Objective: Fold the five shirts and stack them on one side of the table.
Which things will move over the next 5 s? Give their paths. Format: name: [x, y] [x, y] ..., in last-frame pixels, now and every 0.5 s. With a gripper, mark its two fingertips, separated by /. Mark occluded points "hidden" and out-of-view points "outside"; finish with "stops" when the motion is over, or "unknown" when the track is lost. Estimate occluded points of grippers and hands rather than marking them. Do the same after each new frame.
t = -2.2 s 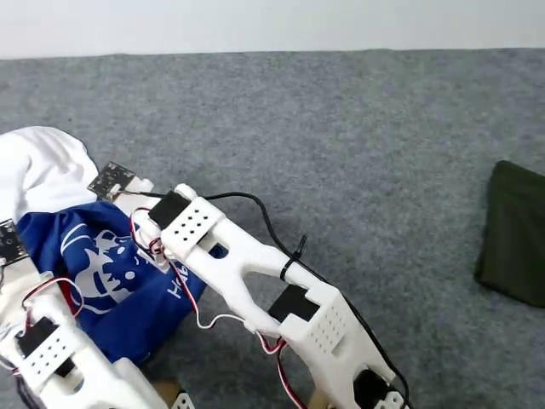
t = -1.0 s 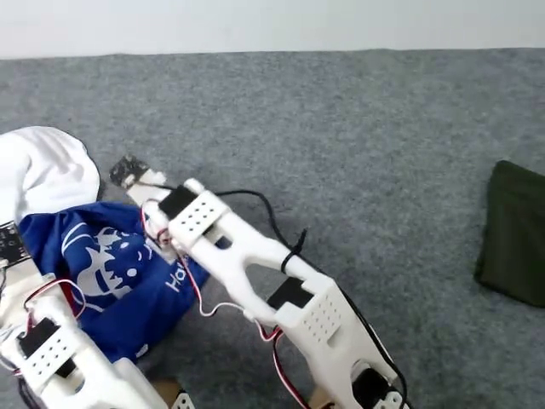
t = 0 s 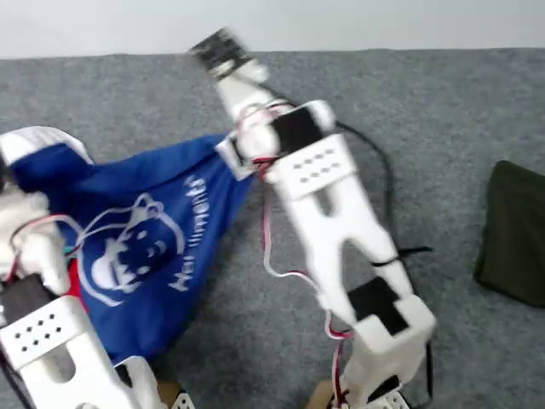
blue printed T-shirt: [128, 234] [221, 175] [234, 153] [224, 204] [255, 215] [272, 218] [280, 212] [286, 198] [289, 199] [288, 224] [288, 239]
left gripper: [19, 194]/[29, 191] [65, 89]/[80, 90] [20, 39]/[43, 46] [4, 109]/[9, 114] [60, 96]/[72, 105] [115, 105]/[127, 114] [142, 93]/[151, 100] [161, 70]/[170, 76] [178, 81]/[186, 87] [186, 132]/[192, 137] [186, 180]/[191, 186]
right gripper: [233, 155]/[240, 151] [380, 95]/[390, 94] [487, 101]/[509, 102] [501, 185]/[524, 190] [483, 174]/[504, 177] [437, 158]/[451, 158] [416, 143]/[426, 141] [416, 118]/[425, 116] [415, 120]/[424, 118] [413, 168]/[421, 166] [414, 202]/[421, 198]

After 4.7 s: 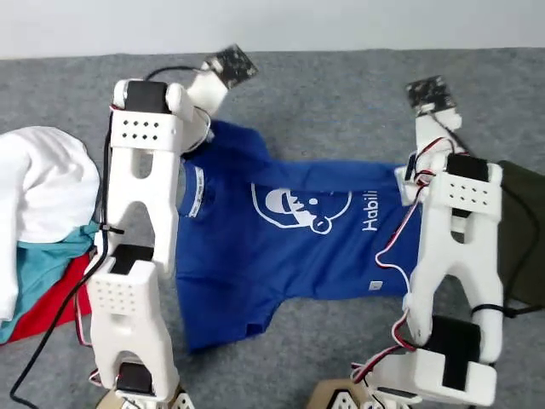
blue printed T-shirt: [288, 233] [288, 243] [288, 252] [288, 257] stops
left gripper: [189, 152]/[194, 157] [184, 200]/[188, 205] [180, 247]/[182, 254] [177, 275]/[179, 284] [177, 273]/[178, 286] [175, 270]/[175, 288] [157, 260]/[161, 280] [121, 235]/[144, 251] [128, 225]/[155, 233] [166, 228]/[191, 237] [180, 218]/[202, 228]
right gripper: [412, 187]/[419, 185] [416, 211]/[423, 208] [419, 235]/[426, 230] [423, 250]/[430, 245] [426, 254]/[434, 247] [429, 257]/[438, 248] [424, 253]/[437, 243] [400, 233]/[418, 230] [380, 225]/[399, 224] stops

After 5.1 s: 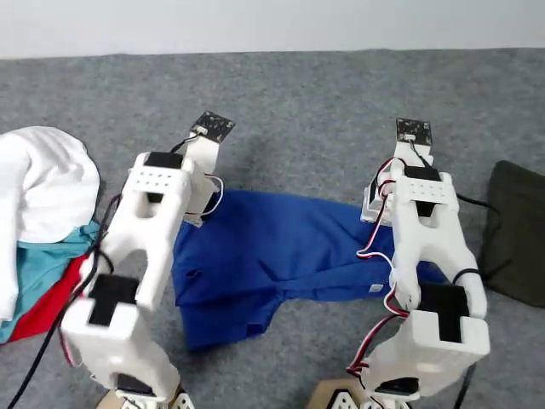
left gripper: [183, 216]/[204, 226] [182, 219]/[197, 226] [179, 219]/[192, 225] [179, 219]/[192, 225] [179, 219]/[192, 225] [178, 210]/[192, 216] [174, 200]/[189, 207] [154, 199]/[171, 206] [128, 198]/[146, 204] [119, 236]/[137, 242] [106, 254]/[125, 260]
right gripper: [376, 223]/[395, 223] [393, 220]/[411, 222] [392, 217]/[410, 219] [395, 215]/[412, 218] [414, 213]/[431, 217] [418, 210]/[435, 213] [413, 212]/[430, 213] [412, 228]/[429, 227] [411, 251]/[427, 245] [411, 277]/[424, 268] [399, 288]/[410, 278]

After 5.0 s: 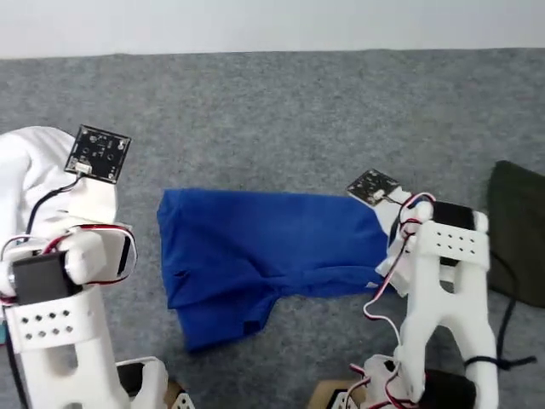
left gripper: [106, 254]/[125, 260] [108, 251]/[126, 257] [109, 249]/[128, 255] [109, 249]/[128, 255] [99, 251]/[118, 255] [42, 270]/[57, 266] [0, 292]/[8, 280] [0, 295]/[4, 283] stops
right gripper: [399, 288]/[410, 278] [398, 285]/[409, 275] [397, 281]/[408, 272] [373, 286]/[383, 276] [373, 285]/[383, 275] [329, 286]/[338, 275] [293, 284]/[301, 273] [248, 285]/[254, 275] [231, 286]/[238, 276] [230, 274]/[237, 264] [230, 266]/[238, 257]

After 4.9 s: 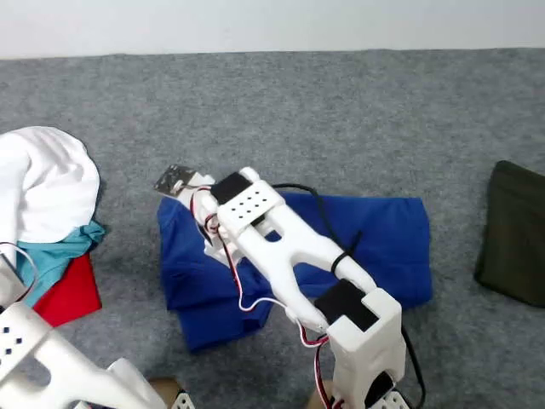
right gripper: [228, 264]/[236, 255] [231, 278]/[241, 269] [227, 293]/[236, 285] [229, 292]/[234, 286] [237, 278]/[242, 273] [255, 261]/[260, 256] [271, 249]/[276, 245] [262, 244]/[267, 239] [241, 238]/[248, 232] [220, 237]/[230, 227] [216, 231]/[225, 221]

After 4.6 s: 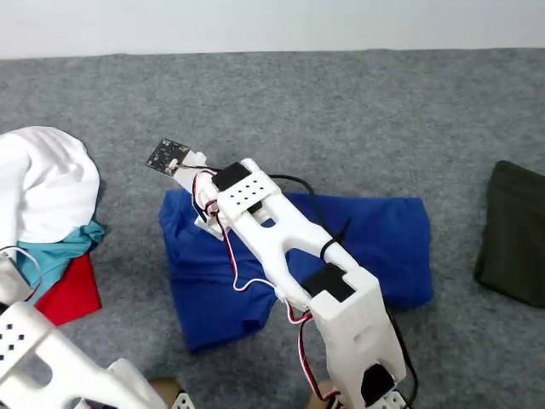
left gripper: [0, 297]/[8, 285] [0, 296]/[8, 284] [0, 295]/[9, 283] [0, 292]/[12, 280] [0, 290]/[14, 278] [0, 290]/[14, 278] [15, 281]/[31, 271] [45, 268]/[63, 262] [111, 247]/[133, 253] [144, 231]/[165, 240] [163, 227]/[180, 238]
right gripper: [216, 237]/[227, 226] [216, 229]/[224, 220] [215, 221]/[222, 213] [238, 212]/[243, 206] [252, 207]/[258, 202] [247, 192]/[252, 187] [250, 190]/[257, 183] [257, 191]/[265, 183] [271, 191]/[282, 181] [316, 208]/[329, 197] [363, 258]/[380, 250]

